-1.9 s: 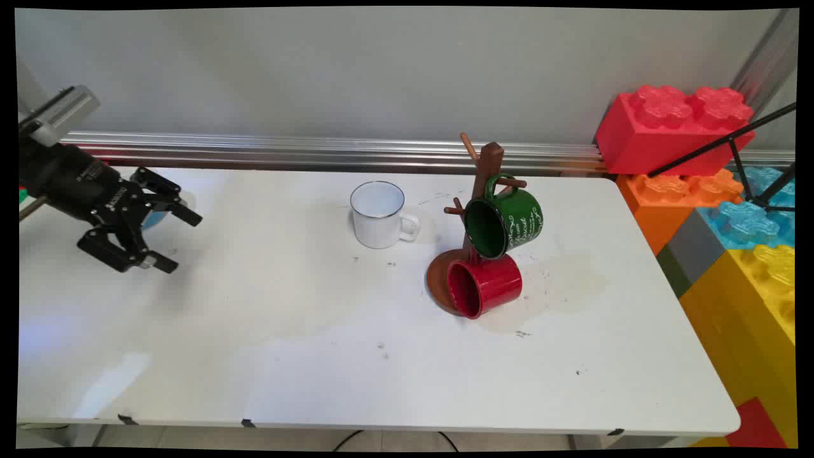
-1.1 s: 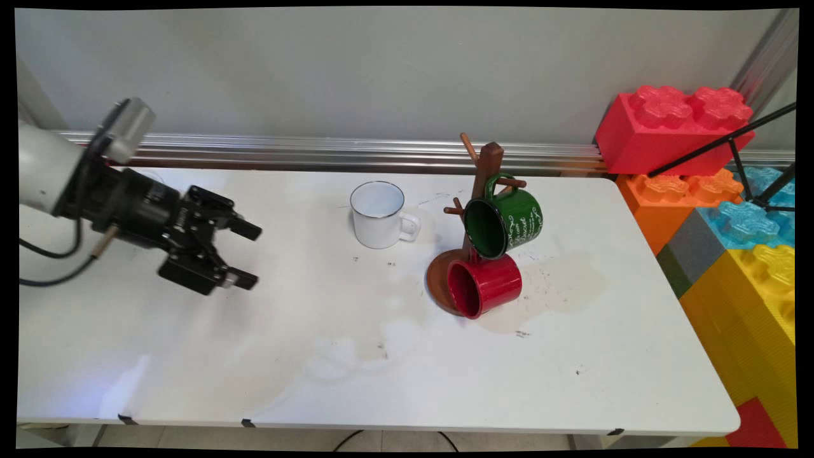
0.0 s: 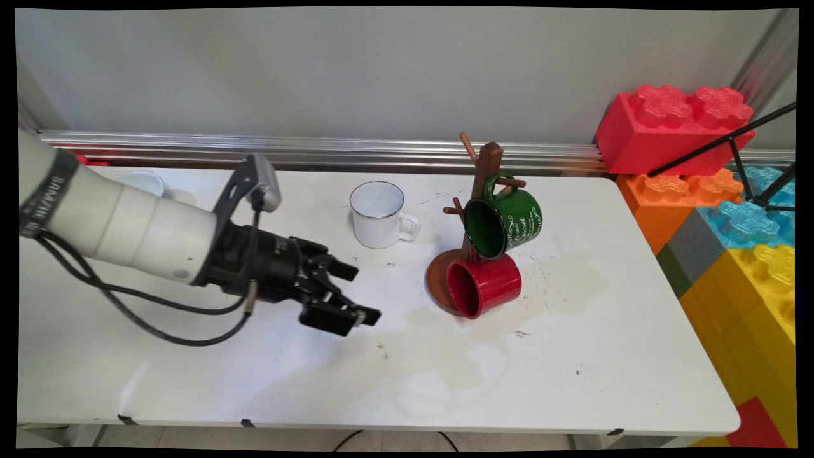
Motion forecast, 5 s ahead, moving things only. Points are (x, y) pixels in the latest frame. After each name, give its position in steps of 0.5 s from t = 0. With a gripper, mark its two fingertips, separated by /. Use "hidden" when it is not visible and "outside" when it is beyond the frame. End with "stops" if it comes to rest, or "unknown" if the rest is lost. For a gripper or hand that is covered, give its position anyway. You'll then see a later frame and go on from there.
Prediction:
black two-finger gripper: (379, 318)/(356, 274) (430, 303)/(400, 260) (474, 279)/(436, 240) (505, 267)/(463, 230) (532, 260)/(488, 225) (543, 257)/(497, 221) (551, 254)/(504, 217) (552, 251)/(507, 217) (528, 234)/(515, 224) (523, 227)/(518, 224) (522, 222)/(517, 219)

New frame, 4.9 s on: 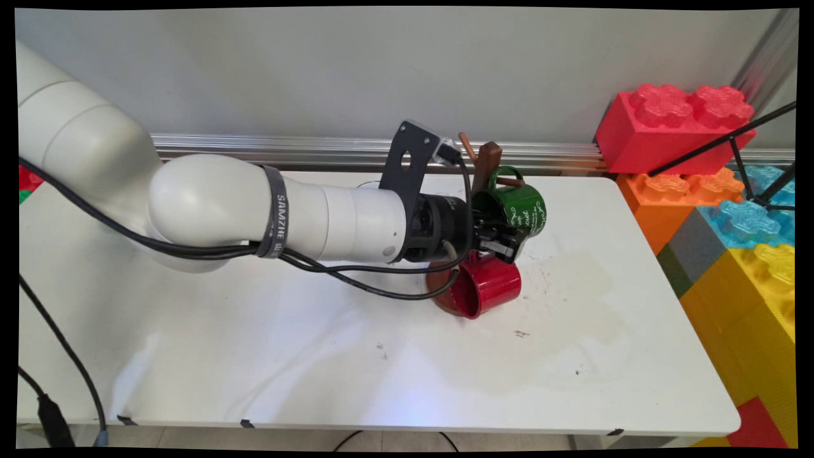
green mug: (507, 210) (515, 208) (531, 216) (544, 229) (534, 259) (501, 268) (457, 261) (412, 255) (370, 228) (351, 217) (341, 214)
black two-finger gripper: (521, 223)/(516, 219) (529, 222)/(524, 218) (546, 232)/(541, 229) (561, 250)/(556, 246) (549, 284)/(545, 279) (512, 294)/(509, 289) (463, 286)/(460, 281) (413, 278)/(412, 273) (368, 251)/(368, 246) (346, 240)/(347, 235) (333, 236)/(334, 231)

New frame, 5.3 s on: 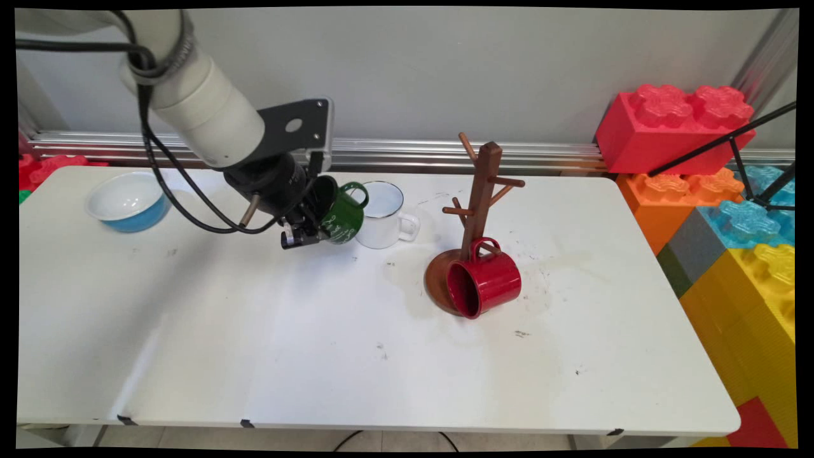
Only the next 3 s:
green mug: (334, 211) (325, 216) (314, 223) (308, 231) (302, 240) (300, 249) (299, 257)
black two-finger gripper: (324, 233)/(326, 228) (313, 237)/(315, 232) (302, 242)/(304, 236) (296, 248)/(297, 243) (291, 256)/(292, 251) (288, 265)/(290, 260) (287, 271)/(289, 266)

